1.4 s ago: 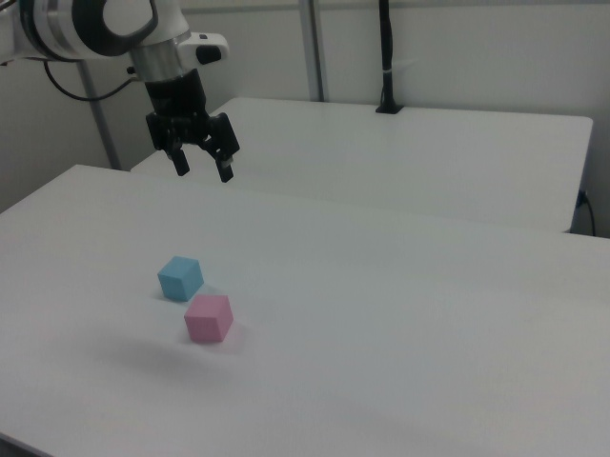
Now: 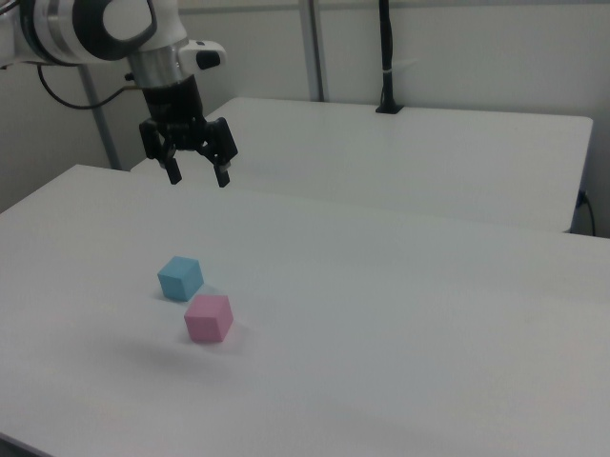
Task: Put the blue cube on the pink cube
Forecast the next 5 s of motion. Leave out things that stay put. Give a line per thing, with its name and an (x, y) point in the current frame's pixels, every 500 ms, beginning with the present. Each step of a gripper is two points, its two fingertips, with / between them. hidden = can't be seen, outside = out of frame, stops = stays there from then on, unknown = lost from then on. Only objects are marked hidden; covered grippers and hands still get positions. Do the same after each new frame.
blue cube: (180, 279) (180, 279) (180, 279) (180, 278) (181, 276) (182, 275) (185, 274) (190, 277) (195, 281) (204, 286) (212, 292)
gripper: (224, 184)/(181, 182) (204, 205)/(158, 205) (188, 240)/(148, 235) (195, 263)/(158, 260) (198, 272)/(163, 269) (191, 275)/(167, 272) (189, 257)/(171, 255) (191, 235)/(169, 235) (206, 262)/(179, 263) (212, 278)/(185, 280) (220, 272)/(176, 275)

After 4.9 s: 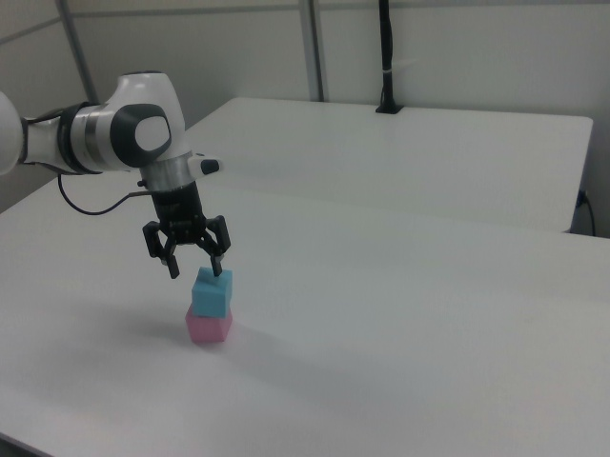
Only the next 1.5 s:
gripper: (217, 275)/(180, 277) (219, 255)/(176, 257) (194, 200)/(150, 192) (233, 177)/(193, 166)

